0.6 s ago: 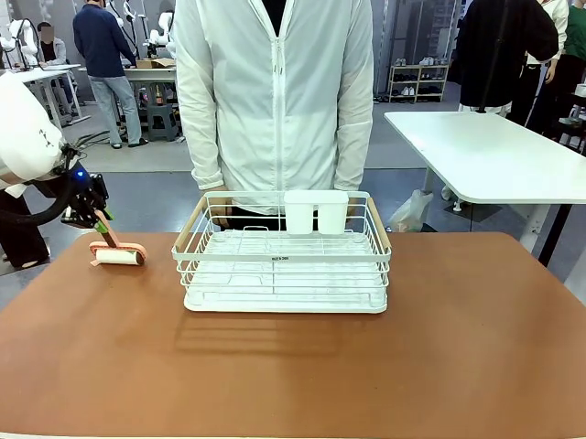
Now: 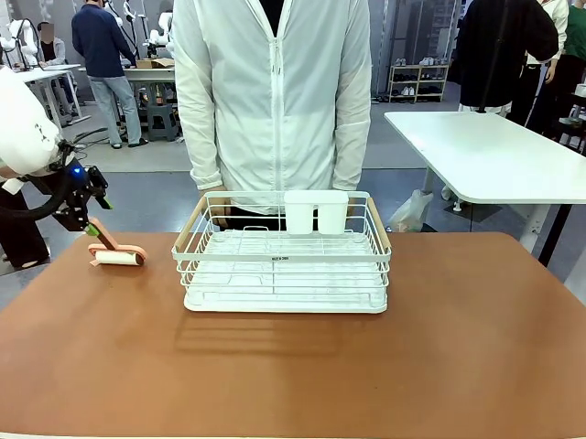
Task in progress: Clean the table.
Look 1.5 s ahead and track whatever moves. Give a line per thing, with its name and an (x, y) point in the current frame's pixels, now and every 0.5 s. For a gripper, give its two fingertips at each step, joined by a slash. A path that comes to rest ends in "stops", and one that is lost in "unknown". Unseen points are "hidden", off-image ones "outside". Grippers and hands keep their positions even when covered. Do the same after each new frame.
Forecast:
pink lint roller: (115, 250) (113, 264) stops
robot's left gripper: (108, 206)/(91, 235) (88, 200)/(63, 227) (84, 188)/(56, 211) (84, 189)/(56, 212)

